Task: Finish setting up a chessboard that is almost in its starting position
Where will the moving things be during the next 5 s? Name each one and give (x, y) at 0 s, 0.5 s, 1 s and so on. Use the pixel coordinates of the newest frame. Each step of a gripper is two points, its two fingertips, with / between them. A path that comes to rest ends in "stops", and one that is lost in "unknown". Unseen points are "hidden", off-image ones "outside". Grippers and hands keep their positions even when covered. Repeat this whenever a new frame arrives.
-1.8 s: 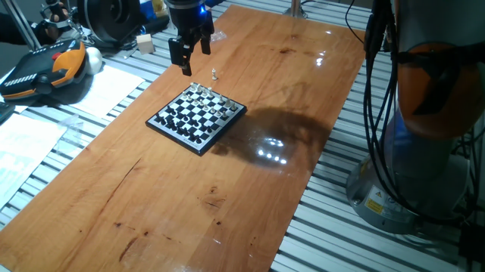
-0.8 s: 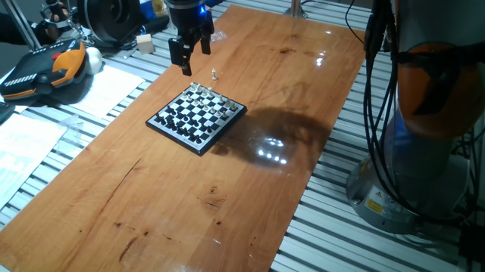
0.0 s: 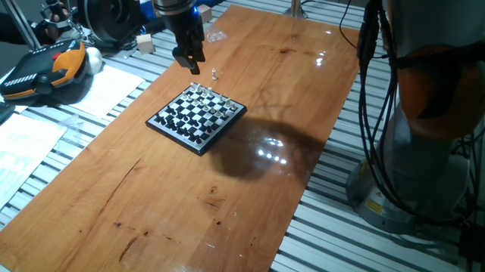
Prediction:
gripper: (195, 72)/(201, 59) (198, 68)/(199, 64) (198, 66)/(198, 66) (199, 64)/(199, 64) (196, 44)/(196, 44) (204, 30)/(204, 30) (210, 25)/(210, 25) (210, 25)/(210, 25) (210, 26)/(210, 26) (209, 33)/(214, 26) (205, 46)/(212, 36)

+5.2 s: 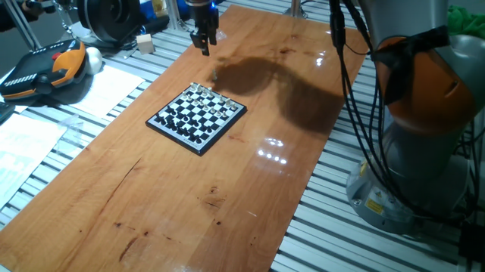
gripper: (206, 52)/(213, 42) (207, 60)/(213, 51) (210, 68)/(216, 59) (212, 69)/(215, 64) (212, 70)/(215, 65) (212, 71)/(215, 65) (213, 70)/(215, 66) (213, 69)/(214, 67) (213, 68)/(214, 68) (211, 65)/(212, 65) (210, 60)/(211, 59)

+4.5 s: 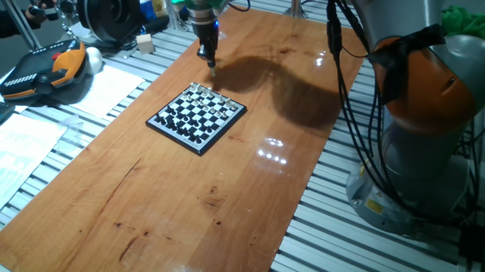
white chess piece: (212, 70) (213, 71) (214, 72) (213, 73) (213, 73) (213, 75) (213, 81) (213, 86) (214, 91) (214, 94) (214, 95)
gripper: (211, 65)/(212, 65) (210, 60)/(211, 59) (214, 63)/(214, 63) (211, 67)/(212, 66) (211, 67)/(212, 66) (212, 67)/(212, 67) (212, 75)/(212, 75) (211, 79)/(212, 78) (213, 85)/(214, 84) (213, 88)/(214, 88) (213, 89)/(214, 89)

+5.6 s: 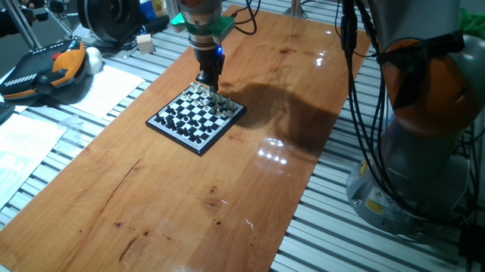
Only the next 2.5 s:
gripper: (214, 89)/(214, 89) (214, 89)/(214, 89) (213, 90)/(214, 88) (213, 87)/(214, 86) (214, 72)/(216, 70) (216, 52)/(216, 52)

